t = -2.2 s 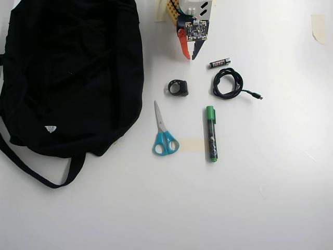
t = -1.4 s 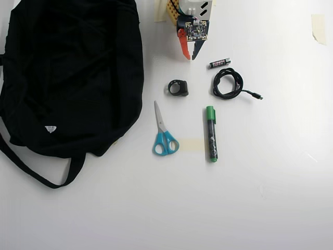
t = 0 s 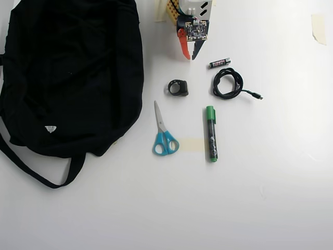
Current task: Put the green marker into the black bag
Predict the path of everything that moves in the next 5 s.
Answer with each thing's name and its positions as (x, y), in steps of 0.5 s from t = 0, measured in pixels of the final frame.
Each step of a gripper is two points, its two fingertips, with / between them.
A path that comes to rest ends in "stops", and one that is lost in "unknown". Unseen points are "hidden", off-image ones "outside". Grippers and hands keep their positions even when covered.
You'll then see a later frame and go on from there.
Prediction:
gripper: (193, 60)/(193, 60) (193, 60)/(193, 60) (209, 77)/(209, 77) (220, 97)/(220, 97) (216, 139)/(216, 139) (219, 146)/(219, 146) (219, 144)/(219, 144) (220, 143)/(220, 143) (216, 119)/(216, 119) (220, 99)/(220, 99) (224, 98)/(224, 98)

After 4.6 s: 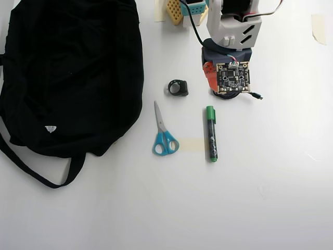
gripper: (222, 98)/(222, 98) (224, 98)/(224, 98) (223, 97)/(223, 97) (221, 101)/(209, 109) (219, 112)/(208, 121) (235, 115)/(223, 127) (240, 125)/(224, 138) (238, 125)/(224, 139) (235, 132)/(220, 145) (235, 134)/(221, 148) (228, 135)/(213, 148)

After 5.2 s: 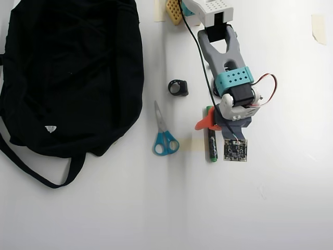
green marker: (212, 134) (212, 134) (212, 134) (212, 134) (212, 134) (215, 134) (218, 134) (219, 134) (225, 129) (227, 119) (227, 108)
gripper: (228, 135)/(214, 148) (226, 136)/(212, 148) (226, 136)/(212, 149) (226, 136)/(214, 147) (225, 137)/(217, 144) (225, 137)/(219, 142) (225, 137)/(222, 139) (225, 137)/(222, 139) (230, 133)/(228, 135) (234, 129)/(231, 132) (233, 113)/(230, 115)

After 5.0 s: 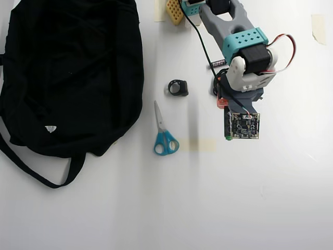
green marker: (227, 108) (204, 88) (177, 71) (150, 53) (105, 40) (79, 40) (82, 45) stops
gripper: (233, 113)/(230, 115) (227, 89)/(224, 91) (204, 72)/(201, 74) (161, 64)/(157, 65) (99, 40)/(95, 37) (75, 44)/(62, 33) (195, 96)/(194, 96) (209, 62)/(209, 62) (214, 51)/(214, 51) (204, 59)/(204, 59) (200, 60)/(200, 60)

